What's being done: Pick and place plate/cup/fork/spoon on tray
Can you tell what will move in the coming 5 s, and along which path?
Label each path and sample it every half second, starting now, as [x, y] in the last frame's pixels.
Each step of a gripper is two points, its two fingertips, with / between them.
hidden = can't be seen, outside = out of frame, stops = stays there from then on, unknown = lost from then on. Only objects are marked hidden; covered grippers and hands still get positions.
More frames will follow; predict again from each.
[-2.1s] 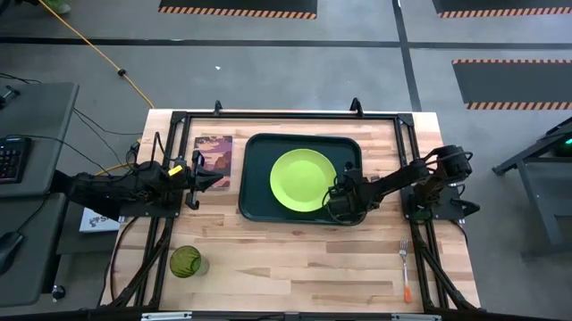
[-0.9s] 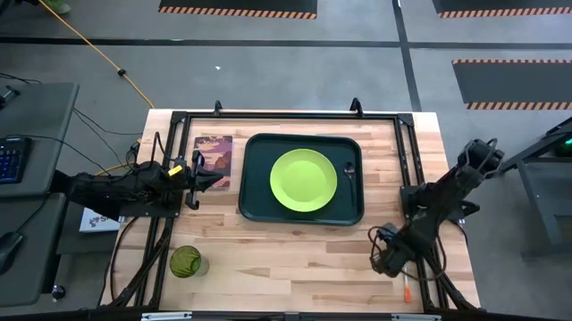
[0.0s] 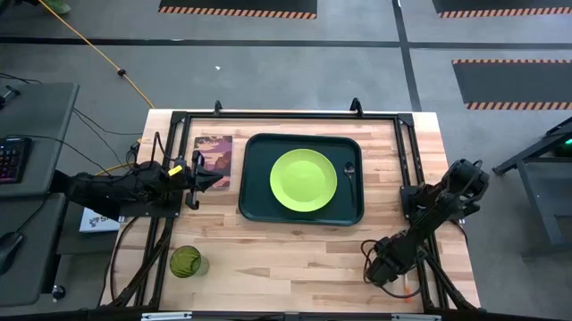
orange-handled fork: [405, 270] [405, 270] [407, 271] [405, 270] [387, 257] hidden [346, 191] [341, 183] [339, 186] [343, 187] [344, 185]
robot's right gripper: [399, 277]/[408, 272] [404, 270]/[412, 264] [409, 273]/[412, 271] [407, 271]/[407, 271] [388, 261]/[388, 261] [368, 254]/[368, 254] [345, 195]/[345, 195] [342, 183]/[342, 183] stops

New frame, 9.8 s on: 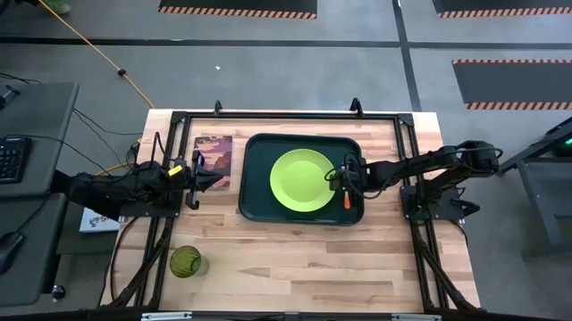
robot's left gripper: [222, 175]/[222, 175] [222, 175]/[222, 175] [222, 175]/[222, 175] [222, 175]/[222, 175] [222, 175]/[222, 175] [220, 174]/[220, 174] [211, 164]/[211, 164] [229, 184]/[225, 194] [220, 241]/[212, 254] [203, 251]/[199, 264] [199, 249]/[195, 261]
robot's right gripper: [345, 183]/[345, 183] [341, 182]/[345, 182] [339, 180]/[347, 180] [336, 173]/[343, 170] [347, 185]/[352, 180] [332, 184]/[335, 176] [329, 170]/[330, 161] [328, 172]/[329, 164] stops

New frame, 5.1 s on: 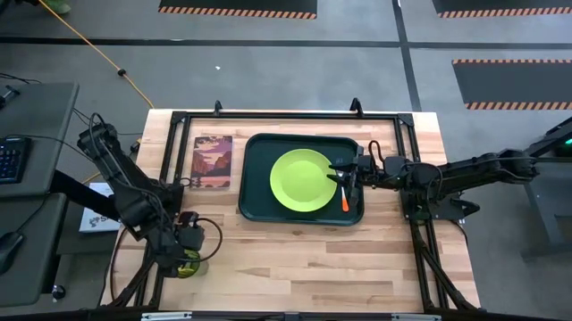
translucent green cup: [189, 262] [189, 263] [188, 263] [210, 223] [232, 183] [255, 143] [257, 142] stops
robot's left gripper: [197, 250]/[193, 262] [195, 247]/[193, 259] [198, 245]/[196, 254] [202, 245]/[202, 246] [245, 155]/[245, 155] [253, 137]/[253, 137] [257, 135]/[257, 135] [257, 133]/[258, 135] [256, 130]/[259, 136] [256, 121]/[260, 128] [262, 104]/[266, 110]

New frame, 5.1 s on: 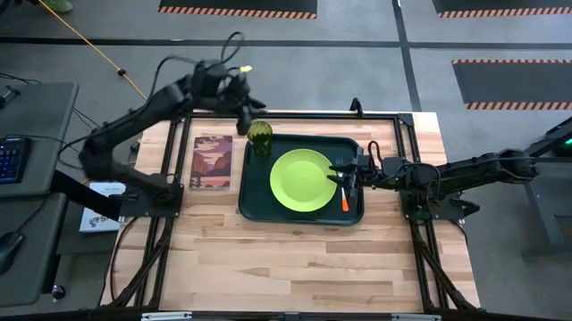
robot's left gripper: [265, 107]/[267, 112] [245, 150]/[245, 150] [238, 181]/[238, 181] [228, 184]/[228, 184] [227, 186]/[227, 186] [229, 188]/[229, 188] [229, 189]/[229, 189] [223, 190]/[223, 190] stops
robot's right gripper: [327, 176]/[329, 168] [327, 176]/[329, 168] [327, 173]/[329, 166] [339, 170]/[340, 166] [353, 171]/[353, 171] [360, 176]/[360, 176] [359, 184]/[359, 184] stops

